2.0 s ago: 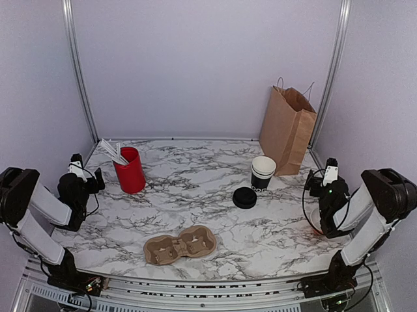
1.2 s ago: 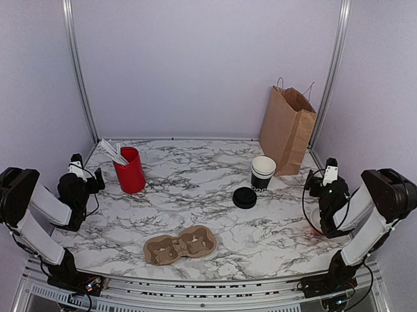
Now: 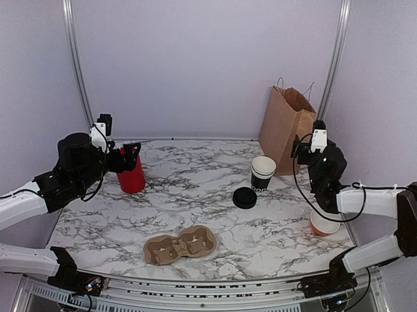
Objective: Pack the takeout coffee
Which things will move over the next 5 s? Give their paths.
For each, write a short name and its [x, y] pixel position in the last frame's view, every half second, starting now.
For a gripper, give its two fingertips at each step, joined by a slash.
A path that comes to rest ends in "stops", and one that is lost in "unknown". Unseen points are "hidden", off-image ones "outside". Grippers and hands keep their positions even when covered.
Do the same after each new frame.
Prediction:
black paper coffee cup: [263, 172] [263, 172] [263, 172] [263, 172] [262, 172] [261, 172] [261, 172] [260, 169] [257, 157] [254, 143] [220, 162]
robot's left gripper: [114, 144]/[139, 145] [134, 118]/[160, 119] [145, 133]/[169, 135] [149, 151]/[172, 150] [154, 152]/[176, 149] [154, 152]/[176, 149] [155, 152]/[176, 149] [155, 154]/[177, 151] [155, 154]/[177, 151] [156, 154]/[177, 150] [148, 148]/[171, 144]
robot's right gripper: [296, 136]/[322, 138] [288, 128]/[315, 126] [287, 140]/[310, 142] [276, 152]/[292, 154] [270, 160]/[278, 161] [272, 160]/[274, 160] [270, 162]/[274, 163] [271, 161]/[271, 161] [271, 155]/[271, 155] [274, 132]/[274, 132] [229, 152]/[229, 152]

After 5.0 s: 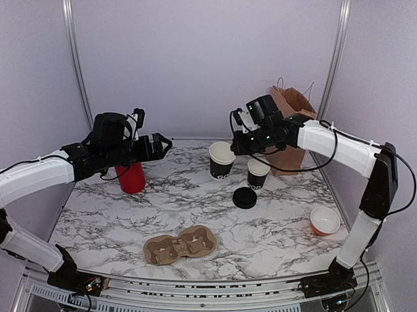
black paper coffee cup: [222, 161] [205, 188] [207, 196] stops
robot's left gripper: [149, 148]/[171, 144] [146, 151]/[168, 147] [146, 153]/[169, 149] [149, 155]/[171, 151] [154, 154]/[175, 149] stops
robot's right gripper: [232, 148]/[232, 148] [213, 173]/[213, 173] [212, 183]/[214, 183] [215, 178]/[227, 175] [237, 191]/[254, 188] [236, 195]/[255, 190] [237, 196]/[256, 191] [237, 198]/[255, 193] [238, 196]/[254, 192] stops

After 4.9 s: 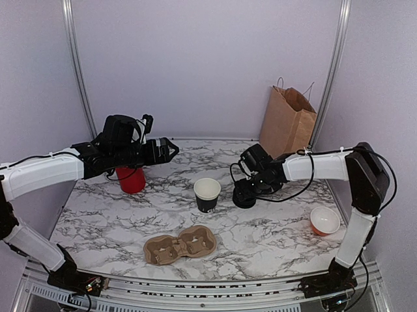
black plastic cup lid: [244, 196] [244, 193] [234, 179] [215, 176] [206, 186] stops
robot's left gripper: [156, 155]/[178, 150] [156, 155]/[178, 150] [161, 160]/[180, 152] [164, 170]/[181, 162] [170, 179]/[184, 172] [174, 184]/[187, 178] [178, 185]/[190, 180] [181, 188]/[193, 183] [182, 189]/[192, 185] [182, 191]/[192, 188] [185, 189]/[195, 186]
robot's right gripper: [238, 194]/[255, 190] [238, 191]/[255, 187] [230, 180]/[248, 175] [208, 180]/[226, 172] [201, 189]/[218, 179] [199, 189]/[216, 179] [200, 190]/[217, 180] [200, 189]/[217, 179] [198, 192]/[215, 182] stops

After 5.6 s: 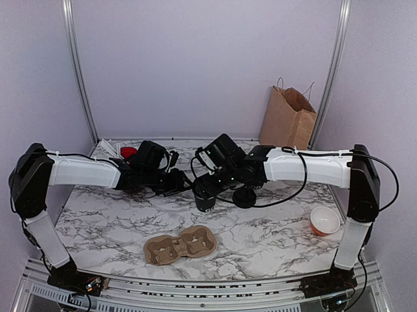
robot's left gripper: [184, 189]/[192, 186] [182, 189]/[191, 186] [185, 180]/[196, 177] [192, 181]/[203, 178] [193, 187]/[204, 185] stops
robot's right gripper: [197, 191]/[215, 182] [194, 183]/[214, 174] [217, 177]/[234, 175] [222, 184]/[234, 185] [222, 183]/[231, 185] [221, 187]/[230, 188] [222, 189]/[229, 190] [223, 188]/[231, 189] [223, 175]/[231, 176] [221, 179]/[228, 181] [219, 180]/[226, 181]

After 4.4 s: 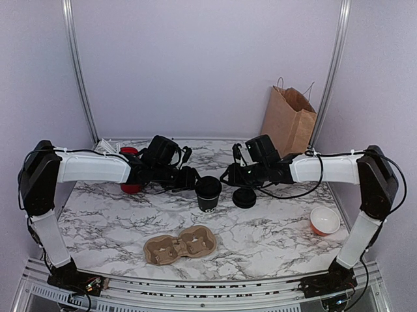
robot's left gripper: [193, 187]/[204, 185] [193, 187]/[204, 185] [193, 187]/[204, 185] [194, 186]/[204, 185] [194, 186]/[204, 184] [191, 181]/[203, 179] [187, 180]/[195, 178] [189, 185]/[195, 183] [191, 188]/[196, 186] stops
robot's right gripper: [221, 179]/[228, 181] [219, 180]/[227, 181] [218, 180]/[225, 181] [219, 183]/[226, 183] [220, 176]/[229, 176] [219, 178]/[228, 178] [216, 180]/[225, 179] [213, 181]/[220, 180] [213, 183]/[217, 183] stops

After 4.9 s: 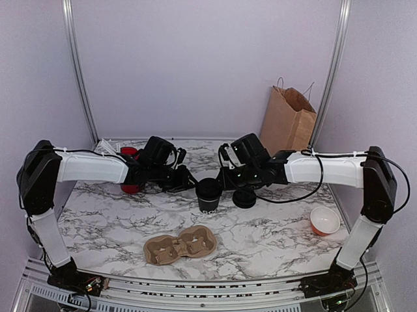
robot's left gripper: [193, 186]/[197, 185] [193, 182]/[199, 181] [190, 188]/[198, 186] [192, 193]/[200, 192] [193, 193]/[200, 192] [193, 194]/[199, 192] [191, 194]/[198, 193] [190, 195]/[196, 193] [192, 197]/[198, 196] stops
robot's right gripper: [215, 183]/[219, 183] [214, 177]/[221, 177] [225, 176]/[230, 176] [223, 180]/[228, 180] [221, 184]/[226, 184] stops

